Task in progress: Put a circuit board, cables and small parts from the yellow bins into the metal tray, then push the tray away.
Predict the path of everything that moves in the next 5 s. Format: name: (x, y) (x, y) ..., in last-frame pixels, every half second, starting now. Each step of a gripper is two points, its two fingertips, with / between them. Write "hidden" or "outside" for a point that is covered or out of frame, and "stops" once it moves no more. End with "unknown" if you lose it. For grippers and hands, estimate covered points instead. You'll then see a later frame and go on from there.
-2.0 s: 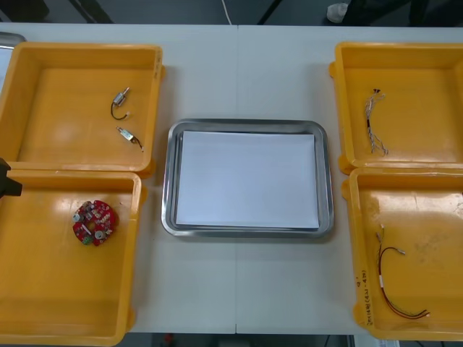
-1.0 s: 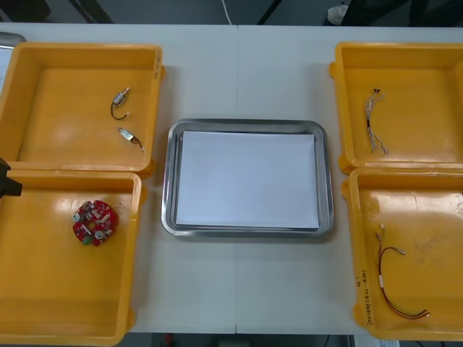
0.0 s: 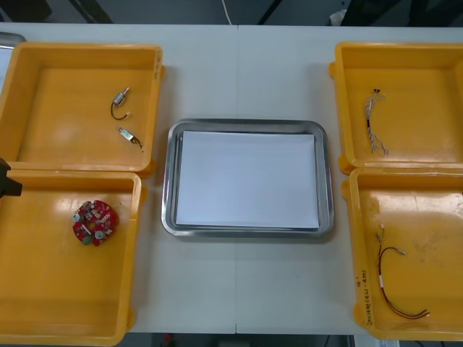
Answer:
robot's left gripper: (17, 192)/outside (17, 192)/outside (17, 192)/outside (17, 192)/outside (18, 192)/outside (25, 198)/outside (36, 220)/(13, 210) (72, 228)/(52, 216) (91, 234)/(72, 222) (105, 241)/(87, 227) (110, 247)/(93, 234)
robot's right gripper: outside outside outside outside outside (447, 244)/outside (430, 277)/(457, 280) (412, 273)/(440, 275) (390, 269)/(416, 271) (379, 271)/(403, 274) (374, 281)/(398, 283)

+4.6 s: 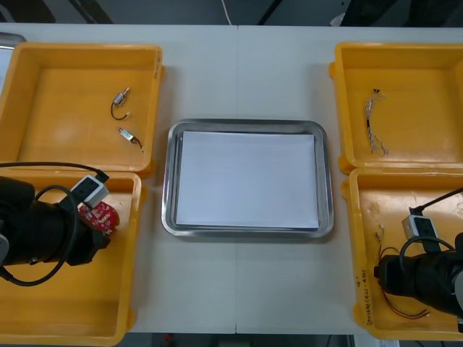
round red circuit board: (95, 223) (95, 223) (95, 223) (95, 223) (93, 223) (81, 219) (73, 214) (78, 198) (123, 180) (173, 184) (202, 191)
red, black and yellow cable: (394, 276) (394, 276) (394, 276) (394, 276) (394, 276) (394, 276) (396, 277) (406, 273) (441, 248) (458, 197) (456, 163)
robot's left gripper: (107, 242)/(89, 228) (110, 247)/(93, 234) (114, 244)/(97, 231) (112, 241)/(98, 230) (107, 237)/(102, 233) (92, 235)/(87, 231) (83, 234)/(78, 230) (90, 222)/(84, 218) (134, 198)/(127, 194) (194, 192)/(186, 190) (216, 198)/(209, 197)
robot's right gripper: (377, 273)/(400, 275) (374, 282)/(398, 285) (376, 282)/(400, 284) (373, 284)/(397, 286) (374, 285)/(398, 287) (372, 284)/(396, 286) (383, 286)/(385, 286) (397, 286)/(398, 287) (436, 259)/(437, 259) outside outside

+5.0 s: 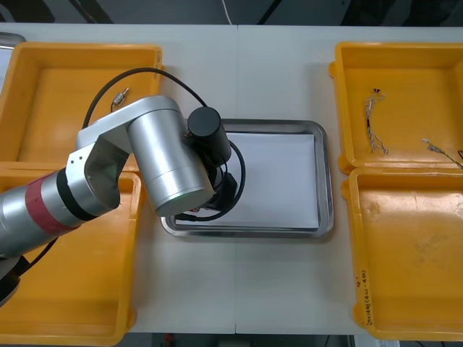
red, black and yellow cable: (456, 163) (453, 160) (454, 165) (450, 172) (391, 163) (311, 166) (288, 184) (283, 194) (282, 197) (281, 199) (280, 200)
robot's left gripper: (216, 198)/(209, 197) (223, 202)/(216, 201) (232, 202)/(209, 201) (221, 182)/(196, 183) (164, 140)/(138, 147) (113, 117)/(87, 124) (103, 100)/(80, 106) (104, 85)/(82, 84) (128, 89)/(108, 85) (129, 98)/(110, 92) (130, 100)/(111, 95)
robot's right gripper: outside outside outside (457, 187)/(458, 186) (400, 175)/(401, 174) (324, 176)/(325, 175) (295, 189)/(295, 188) (287, 193)/(287, 192) (285, 197)/(285, 196) (284, 211)/(285, 208) (279, 214)/(281, 192)

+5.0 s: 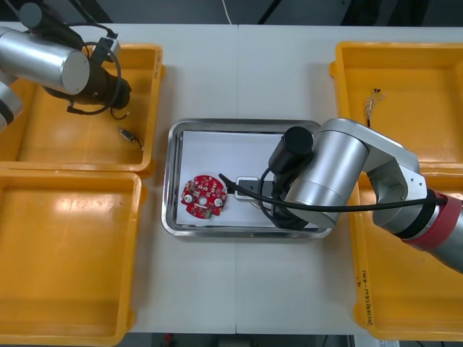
silver solenoid with curved wire: (120, 103) (122, 101) (117, 105) (104, 93) (96, 92) (107, 96) (138, 110) (180, 133) (196, 150) (200, 156) (196, 158)
robot's left gripper: (130, 100)/(111, 95) (126, 97)/(121, 95) (121, 101)/(117, 100) (105, 86)/(100, 85) (96, 85)/(91, 84) (107, 85)/(101, 84) (146, 104)/(139, 103) (184, 125)/(178, 124) (199, 143)/(194, 142) (202, 149)/(197, 148) (211, 150)/(189, 147)
robot's right gripper: (279, 214)/(281, 192) (292, 202)/(295, 179) (312, 167)/(320, 142) (360, 119)/(377, 95) (406, 109)/(429, 92) (407, 121)/(431, 112) (391, 113)/(416, 111) (373, 118)/(395, 118) (359, 130)/(379, 132) (354, 131)/(375, 133) (355, 132)/(373, 134)

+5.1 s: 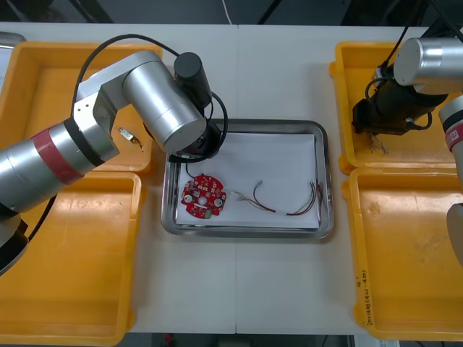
thin white wire bundle: (374, 122) (369, 127) (394, 122) (410, 94) (383, 72) (325, 97) (303, 117) (282, 138) (273, 146) stops
silver and blue solenoid: (130, 137) (130, 137) (130, 137) (130, 137) (130, 137) (130, 137) (130, 137) (130, 137) (132, 137) (132, 137) (126, 126)
robot's left gripper: (211, 149)/(189, 147) (209, 139)/(185, 140) (169, 110)/(144, 116) (126, 100)/(101, 109) (118, 107)/(96, 119) (118, 116)/(100, 130) (136, 123)/(120, 138) (144, 136)/(127, 149) (140, 137)/(132, 144) (139, 137)/(134, 141) (133, 128)/(128, 132)
robot's right gripper: (358, 133)/(370, 134) (366, 135)/(366, 135) (391, 128)/(392, 128) (409, 97)/(409, 97) (385, 73)/(385, 73) (327, 108)/(327, 107) (298, 125)/(298, 124) (278, 149)/(278, 148) (281, 164)/(281, 163) (280, 166)/(281, 144) (279, 166)/(279, 144)

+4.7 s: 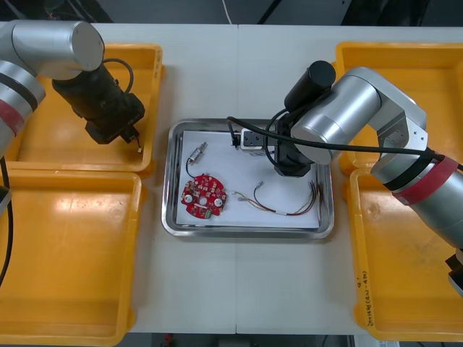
silver and blue solenoid: (132, 137) (123, 119) (120, 112) (134, 111) (151, 111) (174, 128) (197, 146) (211, 158) stops
robot's left gripper: (138, 138)/(133, 142) (128, 120)/(123, 124) (125, 110)/(119, 113) (130, 101)/(122, 104) (158, 104)/(150, 106) (210, 127)/(203, 128) (220, 146)/(213, 147) (221, 154)/(208, 154) (226, 154)/(204, 155) (220, 138)/(197, 140) (175, 116)/(149, 120)
robot's right gripper: (279, 165)/(280, 143) (284, 169)/(283, 146) (315, 161)/(318, 135) (366, 158)/(376, 132) (437, 179)/(461, 162) (462, 204)/outside (456, 214)/outside (455, 222)/outside (452, 223)/outside (450, 223)/outside (419, 199)/(443, 196)

